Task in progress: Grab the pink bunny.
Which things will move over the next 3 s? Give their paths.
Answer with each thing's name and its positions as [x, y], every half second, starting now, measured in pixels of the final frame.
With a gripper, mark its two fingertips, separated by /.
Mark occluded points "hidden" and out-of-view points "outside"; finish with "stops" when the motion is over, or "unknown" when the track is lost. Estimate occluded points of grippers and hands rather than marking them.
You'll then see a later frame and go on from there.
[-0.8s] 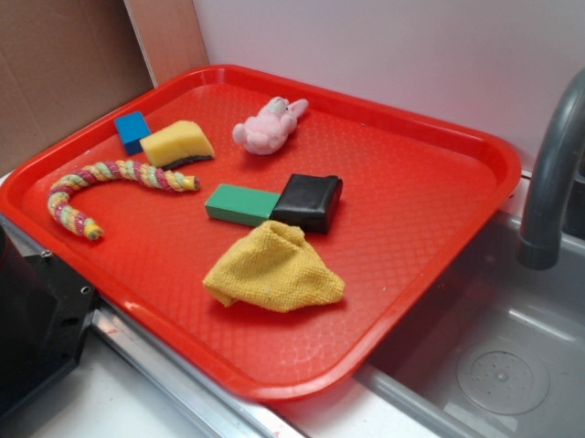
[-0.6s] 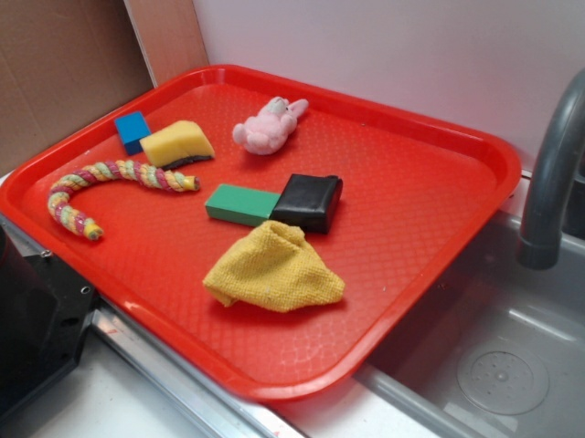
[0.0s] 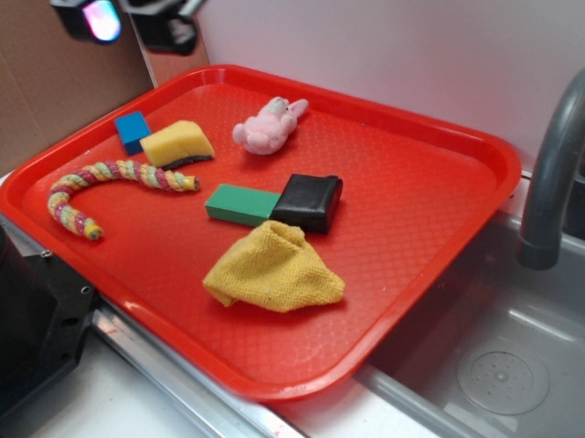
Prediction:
yellow sponge: [177, 145] [177, 145] [177, 145] [177, 145] [177, 145] [161, 152] [145, 159]
multicolored twisted rope: [110, 190] [110, 190] [110, 190] [110, 190] [110, 190] [97, 193] [84, 196]
black robot gripper: [101, 40]/[165, 51] [200, 72]/[269, 81] [192, 122]/[254, 139] [231, 118]/[288, 133] [240, 128]/[292, 142] outside outside

